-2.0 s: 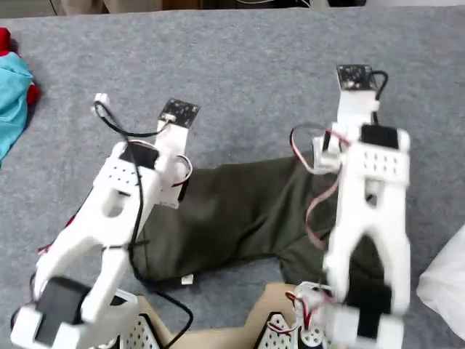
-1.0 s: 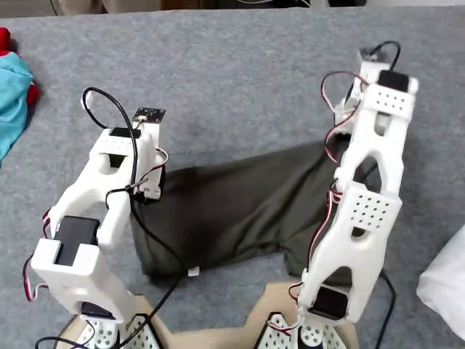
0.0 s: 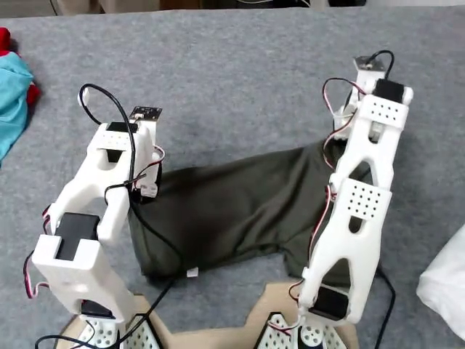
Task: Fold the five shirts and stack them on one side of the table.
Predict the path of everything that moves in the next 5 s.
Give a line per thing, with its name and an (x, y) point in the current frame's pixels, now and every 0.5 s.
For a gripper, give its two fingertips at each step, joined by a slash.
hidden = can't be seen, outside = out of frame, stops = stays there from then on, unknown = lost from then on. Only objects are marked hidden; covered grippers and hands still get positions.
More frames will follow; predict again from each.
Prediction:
left gripper: (137, 195)/(150, 196) (127, 186)/(140, 187) (121, 172)/(138, 170) (122, 203)/(139, 203) (106, 232)/(121, 234) (97, 233)/(112, 235) stops
right gripper: (346, 148)/(332, 145) (374, 132)/(361, 127) (423, 125)/(412, 129) (392, 169)/(384, 179) (353, 240)/(350, 253) (345, 265)/(344, 280) (341, 269)/(339, 286) (338, 268)/(336, 285) (339, 269)/(336, 281) (343, 269)/(341, 275) (350, 253)/(349, 259)

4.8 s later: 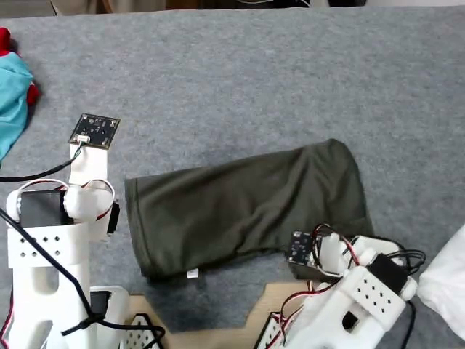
right gripper: (347, 265)/(346, 271) (354, 234)/(353, 240) (361, 204)/(360, 209) (350, 187)/(348, 198) (346, 191)/(343, 204) (347, 207)/(344, 222) (328, 220)/(326, 234) (316, 226)/(314, 237) (326, 202)/(325, 208) (328, 188)/(326, 196) (338, 182)/(335, 194)

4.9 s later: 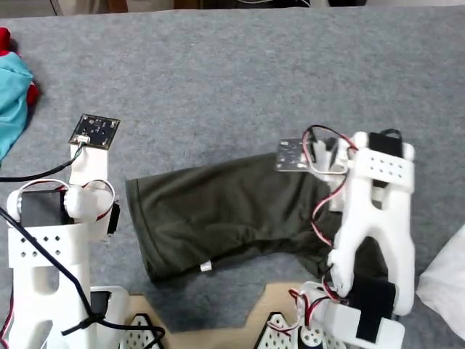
dark olive green shirt: (255, 211) (255, 211) (255, 211) (255, 211) (255, 211) (255, 211) (252, 208) (246, 195) (239, 182) stops
left gripper: (95, 233)/(110, 235) (111, 212)/(132, 211) (123, 197)/(150, 195) (123, 212)/(149, 210) (127, 218)/(147, 216) (131, 216)/(144, 215) (131, 207)/(138, 206) (124, 179)/(131, 178) (118, 151)/(124, 150) (117, 170)/(126, 169) (117, 189)/(129, 188)
right gripper: (336, 185)/(335, 197) (344, 171)/(337, 183) (349, 159)/(336, 171) (341, 158)/(326, 168) (335, 159)/(323, 167) (333, 160)/(326, 165) (333, 156)/(328, 160) (333, 145)/(328, 149) (333, 135)/(327, 139) (328, 173)/(322, 182) (323, 212)/(318, 224)

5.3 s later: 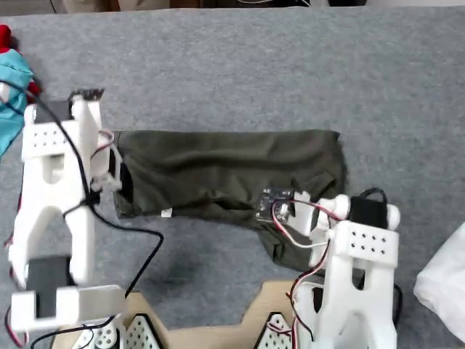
left gripper: (116, 201)/(131, 199) (125, 237)/(141, 238) (125, 237)/(141, 238) (125, 239)/(141, 241) (125, 239)/(141, 241) (125, 239)/(141, 241) (125, 241)/(141, 243) (126, 241)/(142, 244) (126, 241)/(142, 244) (126, 242)/(142, 244) (129, 243)/(145, 246)
right gripper: (320, 235)/(315, 250) (292, 246)/(289, 265) (286, 246)/(283, 264) (288, 249)/(286, 256) (296, 218)/(294, 224) (298, 183)/(295, 188) (294, 163)/(291, 172) (306, 153)/(302, 166) (310, 194)/(307, 211) (304, 241)/(301, 255) (308, 237)/(306, 244)

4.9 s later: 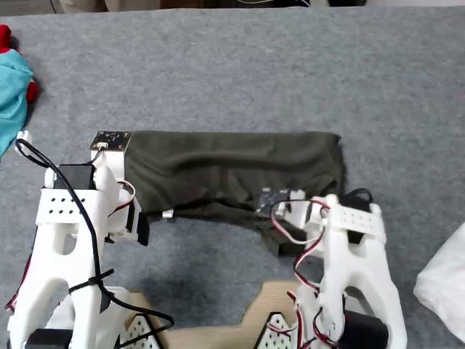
dark olive green shirt: (237, 180) (233, 177) (229, 173) (225, 169) stops
left gripper: (129, 243)/(145, 246) (129, 243)/(145, 246) (129, 243)/(145, 246) (129, 243)/(145, 246) (129, 243)/(145, 246) (129, 243)/(145, 246) (128, 242)/(144, 244) (125, 240)/(141, 241) (111, 194)/(126, 187) (112, 200)/(131, 188) (114, 195)/(133, 183)
right gripper: (308, 244)/(306, 250) (309, 212)/(306, 219) (310, 181)/(307, 187) (311, 150)/(307, 156) (301, 163)/(296, 171) (290, 176)/(285, 186) (281, 174)/(275, 185) (272, 162)/(265, 175) (298, 131)/(288, 145) (323, 117)/(311, 129) (331, 114)/(319, 126)

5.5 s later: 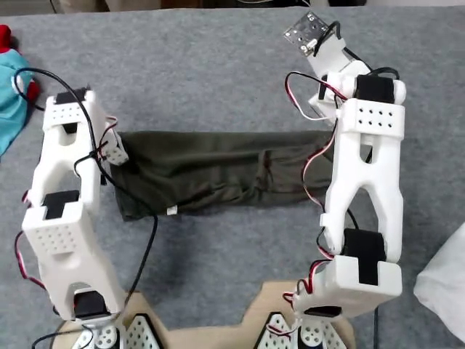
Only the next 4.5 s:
dark olive green shirt: (225, 171) (219, 169) (213, 167) (223, 166) (253, 167) (268, 168) (272, 167) (276, 168) stops
left gripper: (114, 184)/(134, 173) (111, 171)/(125, 163) (108, 158)/(117, 153) (134, 148)/(139, 147) (206, 147)/(212, 148) (269, 158)/(275, 160) (298, 170)/(304, 172) (312, 179)/(318, 182) (287, 172)/(297, 174) (239, 153)/(256, 154)
right gripper: (336, 113)/(323, 125) (350, 113)/(337, 124) (364, 113)/(351, 124) (404, 118)/(391, 128) (457, 125)/(445, 134) (464, 126)/(455, 135) (464, 128)/(462, 137) (464, 129)/(464, 138) (428, 120)/(422, 128) (366, 104)/(351, 112)

